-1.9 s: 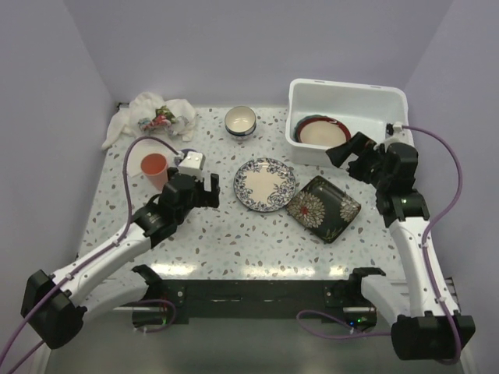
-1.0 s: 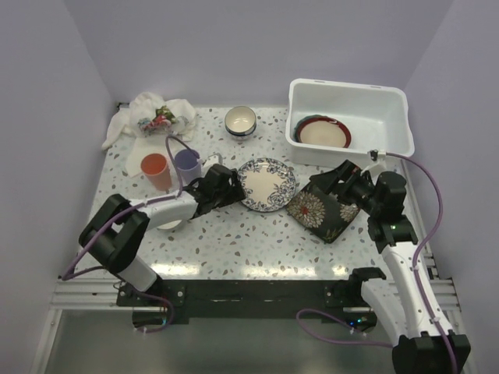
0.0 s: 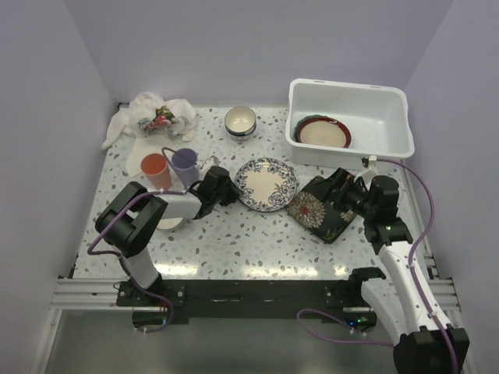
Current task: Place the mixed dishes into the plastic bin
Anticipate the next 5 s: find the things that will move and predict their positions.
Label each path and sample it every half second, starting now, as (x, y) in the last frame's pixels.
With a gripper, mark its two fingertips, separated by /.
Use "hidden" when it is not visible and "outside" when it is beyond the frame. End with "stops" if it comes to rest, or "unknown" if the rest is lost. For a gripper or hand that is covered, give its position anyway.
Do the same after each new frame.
round blue floral plate: (266, 185) (258, 190) (253, 193) (255, 191) (259, 190) (263, 183) (267, 173) (299, 128) (328, 117) (327, 121) (323, 125)
robot's left gripper: (240, 194)/(242, 193) (232, 194)/(233, 194) (224, 198)/(224, 198) (225, 194)/(225, 193) (230, 196)/(230, 195) (230, 194)/(231, 194) (208, 168)/(229, 166) (163, 180)/(191, 180) (164, 188)/(193, 189) stops
robot's right gripper: (307, 187)/(322, 195) (300, 194)/(314, 203) (289, 193)/(302, 203) (282, 189)/(294, 199) (278, 190)/(286, 197) (283, 189)/(283, 190) (291, 171)/(291, 172) (323, 131)/(324, 131) (349, 123)/(350, 124) (348, 130)/(348, 131) (339, 135)/(340, 136)

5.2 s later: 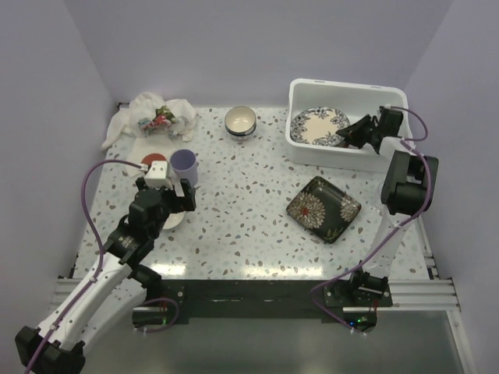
square black floral plate: (324, 209) (324, 209) (324, 209) (324, 209) (324, 209) (324, 209) (324, 209) (324, 209) (324, 209) (316, 211) (300, 215)
robot's left gripper: (166, 187)/(194, 188) (166, 188)/(194, 189) (166, 188)/(194, 189) (166, 188)/(194, 189) (167, 188)/(195, 190) (181, 187)/(207, 192) (227, 194)/(250, 202) (267, 195)/(285, 202) (288, 201)/(298, 204) (299, 207)/(299, 207) (272, 213)/(273, 213)
robot's right gripper: (337, 133)/(338, 134) (336, 140)/(340, 145) (338, 140)/(345, 147) (337, 142)/(350, 149) (342, 127)/(361, 134) (342, 147)/(364, 158) (329, 173)/(351, 183) (322, 182)/(342, 191) (321, 186)/(342, 195) (321, 186)/(342, 195) (320, 191)/(340, 201)

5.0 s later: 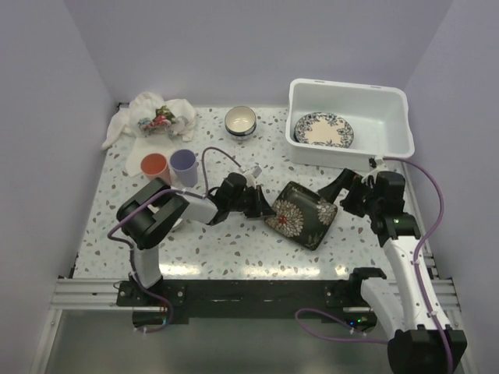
square black floral plate: (301, 215) (284, 207) (285, 199) (289, 199) (292, 197) (296, 183) (310, 142) (327, 122) (328, 121) (329, 124) (327, 128)
robot's left gripper: (274, 213)/(275, 213) (256, 209)/(256, 209) (257, 205)/(258, 205) (262, 206)/(263, 206) (262, 206)/(264, 205) (227, 176)/(247, 178) (171, 181)/(200, 182) (170, 186)/(199, 188) stops
robot's right gripper: (320, 191)/(340, 201) (318, 194)/(336, 205) (310, 199)/(324, 212) (309, 199)/(317, 208) (312, 202)/(312, 203) (316, 186)/(317, 186) (335, 143)/(336, 144) (346, 128)/(346, 129) (346, 125)/(347, 126) (346, 130)/(346, 131) (342, 126)/(346, 132)

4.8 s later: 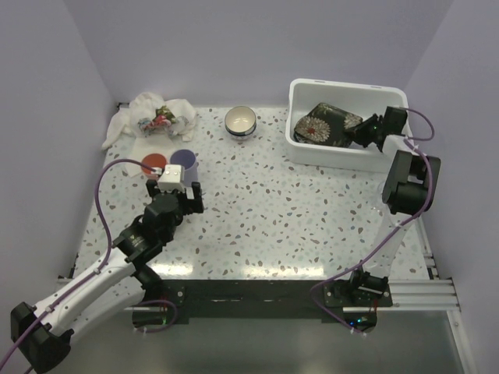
robot's left gripper: (171, 187)/(200, 189) (171, 187)/(200, 190) (172, 187)/(200, 190) (172, 187)/(200, 190) (172, 187)/(200, 190) (172, 188)/(201, 190) (172, 188)/(200, 190) (171, 187)/(199, 189) (156, 199)/(184, 193) (141, 217)/(165, 202) (150, 226)/(156, 221)
robot's right gripper: (345, 131)/(345, 133) (338, 134)/(345, 141) (336, 128)/(349, 135) (343, 131)/(362, 140) (340, 132)/(360, 144) (331, 126)/(352, 136) (330, 128)/(351, 138) (338, 116)/(362, 126) (321, 154)/(344, 162) (318, 169)/(340, 176) (316, 173)/(338, 179)

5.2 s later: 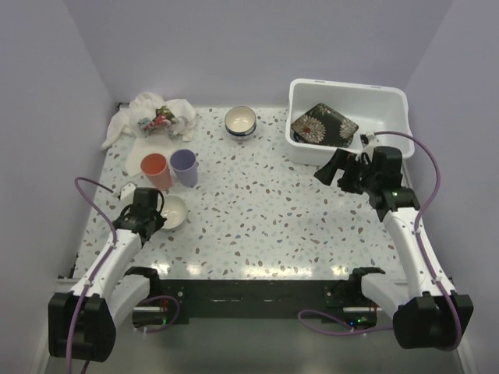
plain white bowl: (172, 213) (213, 213) (242, 216) (256, 217) (254, 210) (269, 170) (297, 123) (321, 112) (329, 117) stops
robot's left gripper: (155, 223)/(156, 222) (189, 216)/(190, 215) (230, 208)/(232, 209) (237, 210)/(239, 210) (233, 206)/(235, 206) (204, 177)/(232, 178) (187, 176)/(217, 179) (190, 175)/(218, 179) (193, 176)/(221, 180) stops
robot's right gripper: (316, 174)/(337, 180) (298, 190)/(319, 193) (274, 206)/(296, 207) (261, 213)/(276, 211) (269, 210)/(269, 210) (274, 179)/(274, 179) (321, 118)/(321, 118) (342, 120)/(342, 120) (343, 127)/(344, 127) (337, 124)/(341, 127) (339, 123)/(341, 124)

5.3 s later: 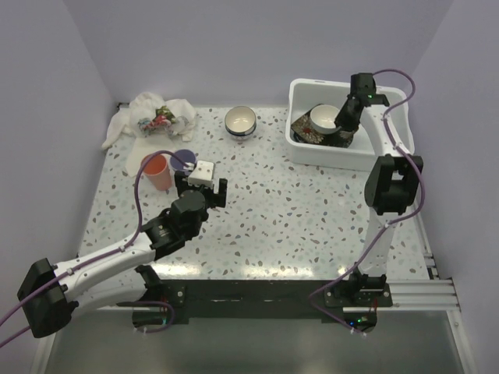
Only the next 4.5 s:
dark-rimmed cream bowl: (240, 122) (240, 122) (240, 122) (240, 122) (240, 122) (242, 124) (239, 129) (239, 129) (236, 128) (246, 150)
robot's left gripper: (195, 176)/(222, 181) (203, 163)/(230, 168) (216, 121)/(242, 122) (215, 124)/(233, 121) (220, 128)/(230, 126) (226, 126)/(228, 126) (224, 129)/(225, 129) (223, 128)/(224, 128) (217, 114)/(218, 114) (229, 146)/(231, 146)
robot's right gripper: (338, 126)/(342, 128) (341, 124)/(355, 134) (326, 160)/(347, 171) (319, 167)/(340, 176) (316, 173)/(338, 180) (315, 174)/(337, 182) (315, 176)/(336, 184) (315, 176)/(336, 184) (313, 177)/(334, 184) (291, 177)/(315, 180)

